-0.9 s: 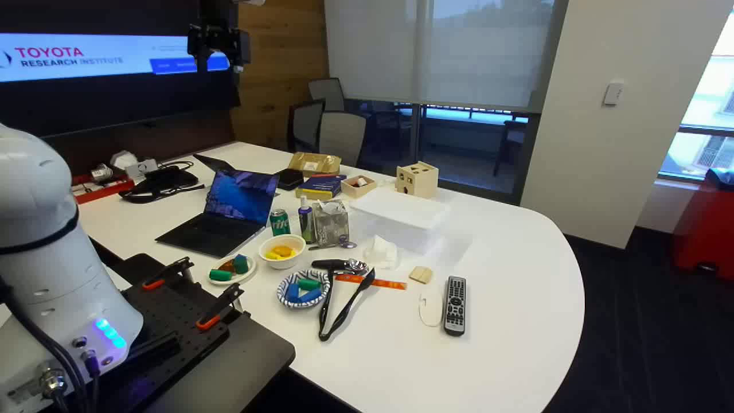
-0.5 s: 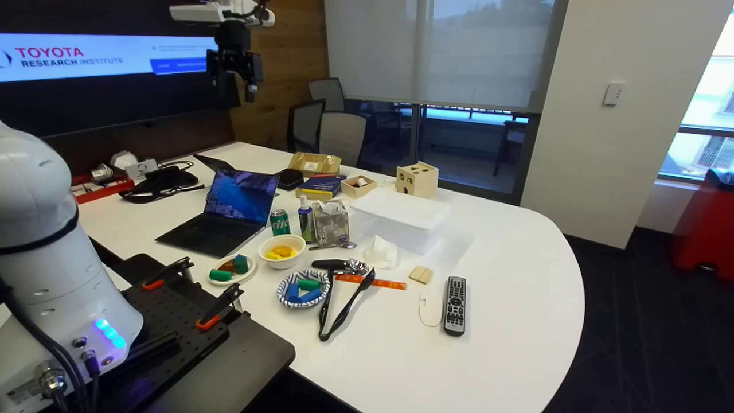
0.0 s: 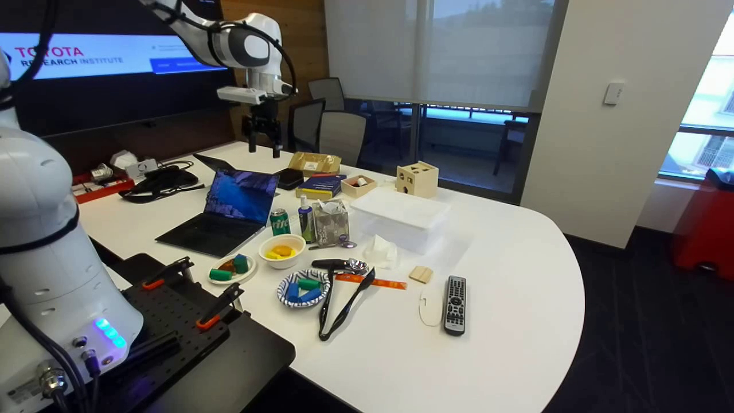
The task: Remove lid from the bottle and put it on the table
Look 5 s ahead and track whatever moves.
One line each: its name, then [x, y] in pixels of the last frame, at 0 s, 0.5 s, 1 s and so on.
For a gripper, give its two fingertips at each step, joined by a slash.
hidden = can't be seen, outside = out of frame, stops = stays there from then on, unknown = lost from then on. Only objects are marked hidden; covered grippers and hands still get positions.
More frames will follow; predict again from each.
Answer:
small clear bottle lid: [304, 200] [304, 200] [304, 200] [304, 200] [304, 199] [305, 197] [305, 194] [306, 183] [317, 198] [325, 223] [330, 241]
gripper: [276, 157]/[254, 152] [289, 180]/[268, 175] [300, 189]/[280, 184] [308, 196]/[288, 190] [309, 201]/[296, 197] [311, 201]/[306, 199] [311, 196]/[306, 195] [312, 185]/[307, 184] [318, 204]/[314, 201] [326, 229]/[322, 226] [330, 244]/[327, 241]

